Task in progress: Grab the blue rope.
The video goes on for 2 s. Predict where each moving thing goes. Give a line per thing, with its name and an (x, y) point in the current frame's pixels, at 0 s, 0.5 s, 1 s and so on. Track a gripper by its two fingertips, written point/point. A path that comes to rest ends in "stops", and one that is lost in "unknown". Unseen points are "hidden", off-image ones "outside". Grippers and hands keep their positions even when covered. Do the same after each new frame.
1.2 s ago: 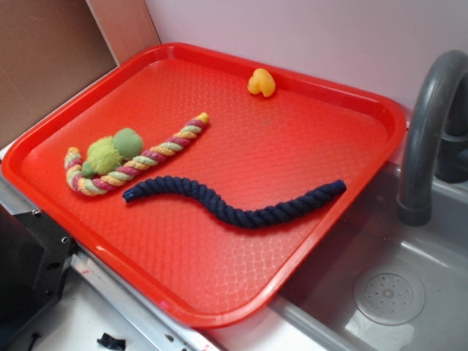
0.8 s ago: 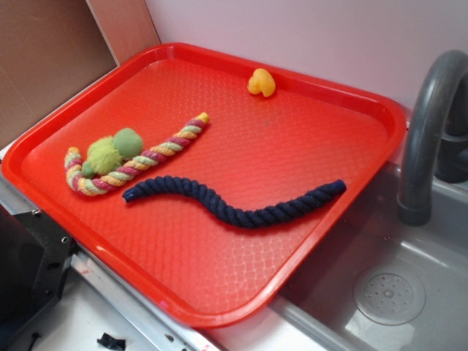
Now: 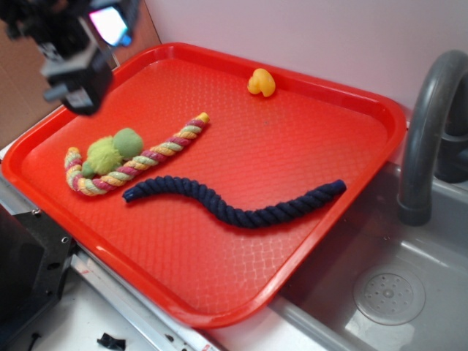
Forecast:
robot's right gripper: (129, 35)/(110, 82) (211, 112)/(173, 158) (230, 162)/(197, 207) (233, 188)/(203, 235) (229, 202)/(214, 226)

